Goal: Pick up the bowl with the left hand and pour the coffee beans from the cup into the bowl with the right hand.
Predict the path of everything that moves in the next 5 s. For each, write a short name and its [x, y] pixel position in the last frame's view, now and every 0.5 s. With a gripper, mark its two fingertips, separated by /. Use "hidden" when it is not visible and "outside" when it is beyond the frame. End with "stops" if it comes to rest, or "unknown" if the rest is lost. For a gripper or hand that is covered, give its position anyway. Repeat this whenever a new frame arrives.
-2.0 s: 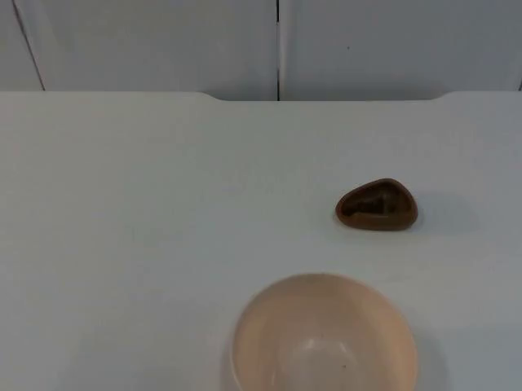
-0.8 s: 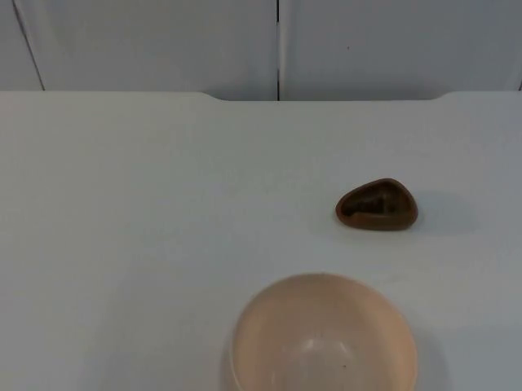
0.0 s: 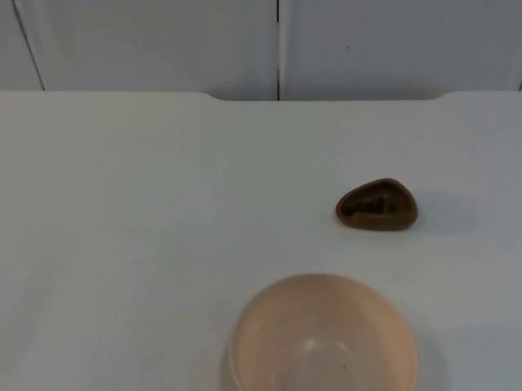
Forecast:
pink bowl: [324, 352] [324, 352] [324, 352] [324, 352] [324, 352] [324, 352] [324, 352] [324, 352] [314, 346] [302, 335] [303, 323]
robot's left gripper: outside outside/[79, 171] [111, 238]/[194, 245] [148, 289]/[231, 300] [155, 323]/[238, 327] [162, 329]/[245, 327] [179, 340]/[257, 339] [200, 334]/[271, 329] [209, 339]/[260, 335] [235, 343]/[236, 343] [245, 315]/[246, 315]

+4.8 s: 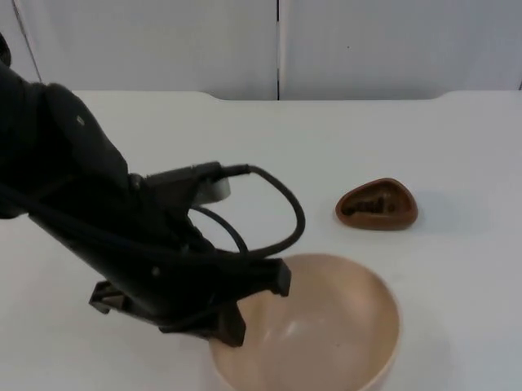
pink bowl: [306, 331] [299, 310] [229, 287] [176, 247] [181, 211] [189, 198] [195, 179] [176, 194] stops
robot's left gripper: [240, 340]/[241, 340] [232, 309]/[233, 309] [160, 285]/[161, 285] [112, 246]/[113, 246] [120, 204]/[121, 204] [127, 195]/[128, 195] [130, 193]/[131, 193] [104, 205]/[105, 204] stops

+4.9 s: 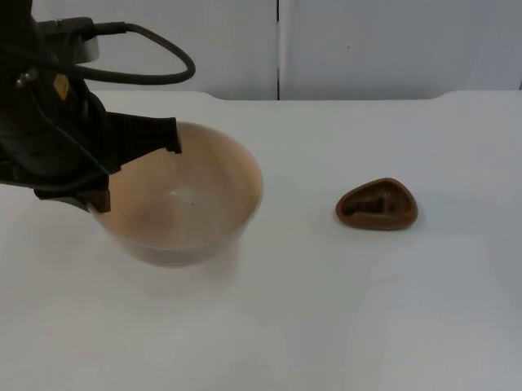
brown triangular cup: [378, 205] [378, 205] [378, 205] [378, 205] [378, 205] [378, 205] [378, 205] [379, 204] [380, 202] [383, 200] [387, 181]
coffee beans: [372, 205] [372, 205] [372, 205] [372, 205] [372, 205] [372, 205] [372, 205] [374, 203] [375, 201] [378, 199] [383, 181]
robot's right gripper: outside outside outside [480, 71]/outside [424, 83]/[500, 79] [404, 137]/[474, 129] [394, 169]/[460, 160] [388, 191]/[449, 183] [390, 202]/[436, 197] [406, 198]/[415, 197] [406, 188]/[415, 187]

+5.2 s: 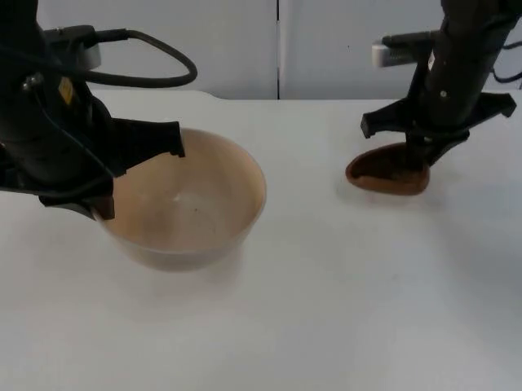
brown triangular cup: [389, 169] [402, 125] [414, 80] [334, 45] [264, 38] [249, 41] [233, 23] [223, 4] [223, 0] [224, 0] [231, 0]
coffee beans: [385, 169] [396, 125] [407, 80] [325, 48] [255, 42] [240, 45] [222, 31] [208, 19] [207, 16] [210, 14] [217, 20]
robot's right gripper: [411, 166]/[420, 164] [424, 122]/[434, 120] [467, 55]/[478, 53] [363, 34]/[374, 30] [274, 24]/[284, 20] [281, 13]/[290, 6] outside outside outside outside outside

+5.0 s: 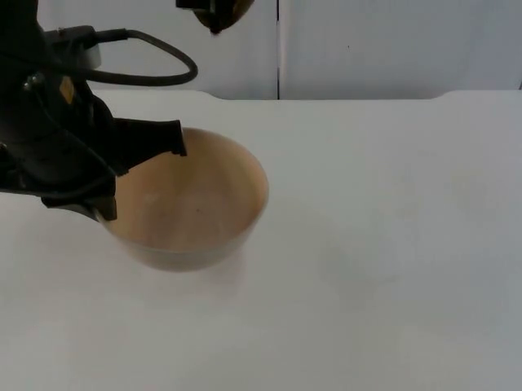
pink bowl: [181, 200] [181, 200] [181, 200] [182, 199] [183, 199] [183, 199] [184, 198] [184, 198] [185, 199] [187, 200] [191, 205]
brown triangular cup: [231, 0] hidden hidden hidden hidden [218, 0] [244, 0] [263, 41] [290, 62] [317, 84] [341, 119]
coffee beans: [217, 20] [201, 154] [191, 236] [189, 239] [189, 239] [189, 239] [190, 237] [190, 237] [192, 238] [194, 240] [197, 244]
robot's left gripper: [110, 212]/[110, 212] [110, 212]/[110, 212] [110, 213]/[111, 212] [110, 212]/[111, 212] [111, 212]/[112, 212] [111, 212]/[112, 212] [111, 212]/[112, 212] [111, 212]/[112, 212] [113, 213]/[114, 213] [114, 214]/[115, 213] [117, 220]/[118, 220]
robot's right gripper: outside outside outside outside outside outside outside [277, 7]/outside [293, 36]/[302, 32] [348, 37]/[357, 35] [369, 118]/[378, 116]

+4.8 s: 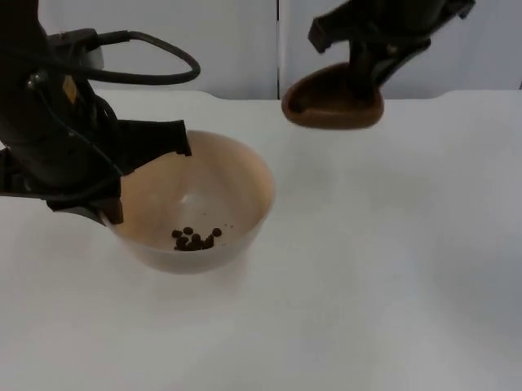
pink bowl: [188, 201] [195, 210] [202, 218] [204, 217] [201, 237] [201, 255] [202, 258] stops
brown triangular cup: [334, 97] [352, 153] [370, 209] [376, 238] [375, 242] stops
coffee beans: [195, 240] [201, 248] [208, 257] [210, 256] [207, 277] [208, 293] [214, 292] stops
robot's left gripper: [116, 216]/[117, 216] [125, 238]/[126, 238] [137, 233]/[138, 233] [140, 228]/[141, 228] [135, 239]/[136, 239] [144, 257]/[145, 257] [121, 259]/[165, 261] [116, 236]/[172, 236] [79, 130]/[143, 128] outside outside
robot's right gripper: [355, 88]/[364, 86] [391, 175]/[400, 172] [397, 219]/[406, 217] [396, 231]/[404, 229] [395, 231]/[404, 229] [396, 232]/[405, 229] [386, 231]/[411, 225] [373, 205]/[418, 195] [412, 61]/[466, 55] outside outside

